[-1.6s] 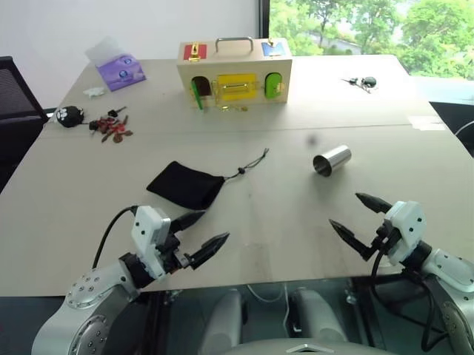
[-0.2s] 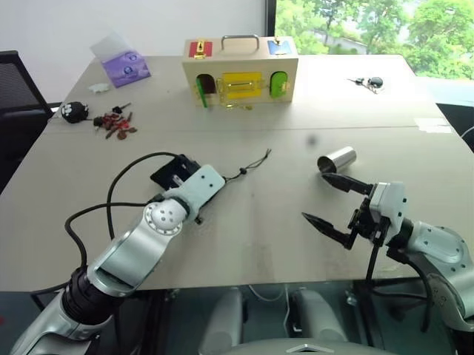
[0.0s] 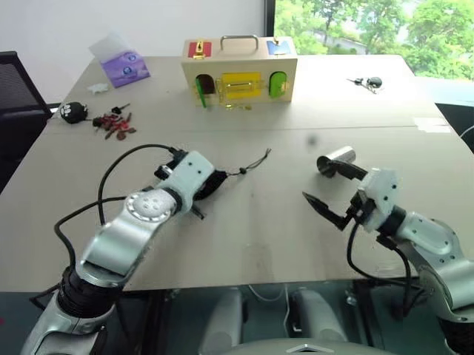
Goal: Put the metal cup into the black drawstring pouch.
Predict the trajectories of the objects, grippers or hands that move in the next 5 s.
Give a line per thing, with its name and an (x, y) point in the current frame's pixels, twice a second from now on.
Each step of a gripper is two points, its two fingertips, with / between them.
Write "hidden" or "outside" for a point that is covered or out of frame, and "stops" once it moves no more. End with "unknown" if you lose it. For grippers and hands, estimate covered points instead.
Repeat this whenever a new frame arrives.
black drawstring pouch: (194, 177) (201, 173) (207, 168) (212, 167) (215, 166) (211, 159) (198, 181) (193, 178) (201, 165) (201, 159) (200, 155)
metal cup: (336, 161) hidden hidden (296, 164) (247, 177) (241, 187) (240, 181) (224, 189) (216, 186) hidden hidden
left gripper: (207, 180)/(210, 184) (210, 172)/(213, 176) (214, 163)/(216, 168) (219, 162)/(221, 166) (227, 168)/(229, 173) (223, 175)/(226, 178) (208, 180)/(210, 184) (205, 177)/(207, 180) (224, 172)/(226, 175) (226, 166)/(229, 169) (226, 161)/(229, 165)
right gripper: (302, 192)/(327, 162) (314, 182)/(331, 162) (326, 171)/(335, 163) (297, 167)/(301, 162) (254, 180)/(257, 175) (249, 189)/(251, 185) (250, 184)/(252, 180) (233, 191)/(236, 187) (222, 183)/(225, 179) (214, 168)/(216, 163) (211, 160)/(213, 156)

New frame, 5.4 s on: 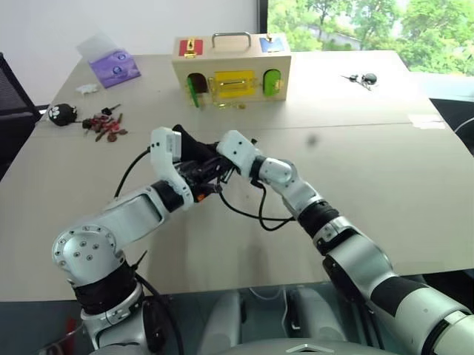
black drawstring pouch: (197, 151) (207, 176) (183, 175) (173, 177) (163, 184) (175, 184) (207, 178) (243, 160) (256, 145) (255, 149) (245, 163)
metal cup: hidden (224, 181) (201, 186) (189, 189) (180, 192) (189, 186) (215, 180) hidden hidden hidden (240, 168)
left gripper: (223, 157)/(225, 160) (221, 166)/(223, 169) (197, 166)/(199, 169) (181, 164)/(184, 167) (168, 168)/(170, 171) (174, 171)/(179, 175) (196, 160)/(209, 169) (195, 134)/(220, 141) (183, 135)/(206, 141) (197, 109)/(222, 120) (228, 89)/(248, 105)
right gripper: (207, 155)/(210, 150) (229, 184)/(239, 152) (240, 179)/(254, 146) (207, 201)/(210, 164) (210, 177)/(212, 170) (232, 141)/(234, 136) (241, 107)/(243, 102) (232, 63)/(232, 56) (229, 40)/(229, 31) (225, 58)/(225, 50) (218, 82)/(217, 75)

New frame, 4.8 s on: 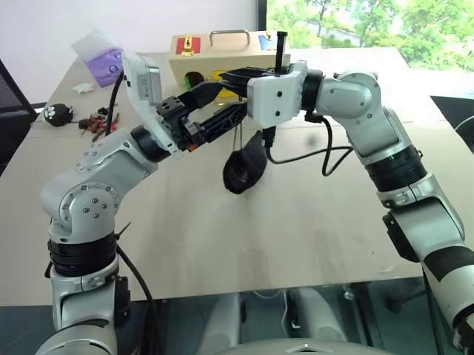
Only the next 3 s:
black drawstring pouch: (246, 163) (245, 162) (242, 158) (242, 155) (249, 155) (255, 155) (255, 155)
left gripper: (224, 85)/(250, 105) (233, 95)/(246, 106) (236, 115)/(240, 119) (232, 139)/(238, 144) (214, 151)/(230, 159) (180, 170)/(208, 180) (169, 192)/(198, 202)
right gripper: (219, 81)/(219, 75) (215, 82)/(215, 75) (248, 66)/(249, 59) (312, 79)/(314, 73) (319, 158)/(330, 147) (312, 198)/(337, 177) (332, 210)/(358, 190)

